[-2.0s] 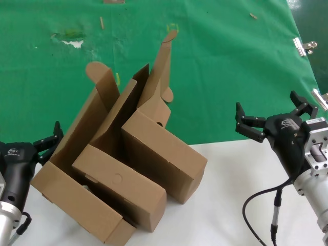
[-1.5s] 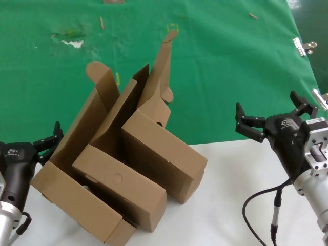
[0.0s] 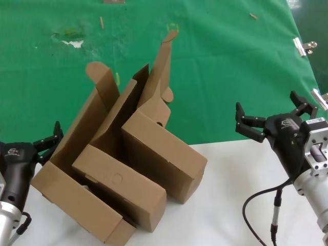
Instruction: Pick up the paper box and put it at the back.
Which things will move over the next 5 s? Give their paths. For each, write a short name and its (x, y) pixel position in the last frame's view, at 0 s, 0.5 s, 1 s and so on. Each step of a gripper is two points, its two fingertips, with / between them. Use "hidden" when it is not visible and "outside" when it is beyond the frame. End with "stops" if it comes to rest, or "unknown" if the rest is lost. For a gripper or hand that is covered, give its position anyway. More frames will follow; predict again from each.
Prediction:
brown cardboard box with open lid: (161, 136) (161, 136) (161, 136) (161, 136) (161, 136) (160, 137) (175, 130) (215, 111) (228, 115) (281, 63) (283, 63)
robot's left gripper: outside/(55, 125) outside/(53, 123) (6, 121)/(47, 121) (19, 118)/(36, 118) (24, 117)/(31, 117) stops
robot's right gripper: (239, 105)/(293, 93) (256, 128)/(312, 105) (256, 184)/(285, 136) (221, 218)/(233, 166) (198, 218)/(209, 170) (195, 205)/(203, 169) (189, 195)/(193, 180) (190, 189)/(191, 183) (208, 168)/(209, 165) (286, 112)/(286, 109) (295, 126)/(295, 123)

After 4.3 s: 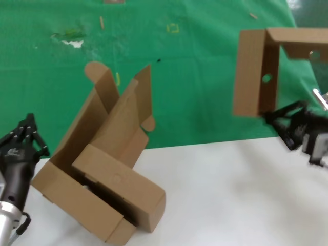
brown cardboard box with open lid: (274, 63) (293, 63) (267, 63) (254, 70) (241, 77) (236, 82) stops
robot's left gripper: (26, 117)/(30, 117) (26, 117)/(30, 117) (26, 117)/(30, 117) (26, 117)/(30, 117) (26, 117)/(30, 117) (26, 117)/(30, 117) (26, 117)/(30, 117) (26, 117)/(30, 117) (26, 117)/(30, 117) (22, 118)/(34, 117) (9, 120)/(44, 119)
robot's right gripper: (260, 120)/(260, 117) (305, 123)/(305, 121) (277, 126)/(277, 123) (247, 124)/(247, 121) (242, 126)/(243, 123) (248, 131)/(248, 129) (243, 133)/(243, 126) (255, 103)/(259, 80) (247, 88)/(263, 46) (219, 93)/(245, 44) (205, 90)/(242, 47)

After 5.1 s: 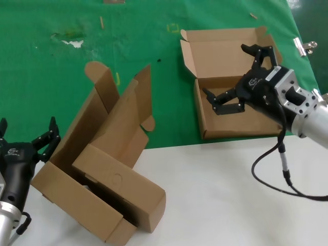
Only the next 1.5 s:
robot's left gripper: (7, 121)/(46, 120) outside/(53, 124) outside/(55, 125) outside/(55, 125)
robot's right gripper: (205, 90)/(243, 48) (212, 90)/(259, 59) (235, 99)/(288, 83) (245, 105)/(299, 95)

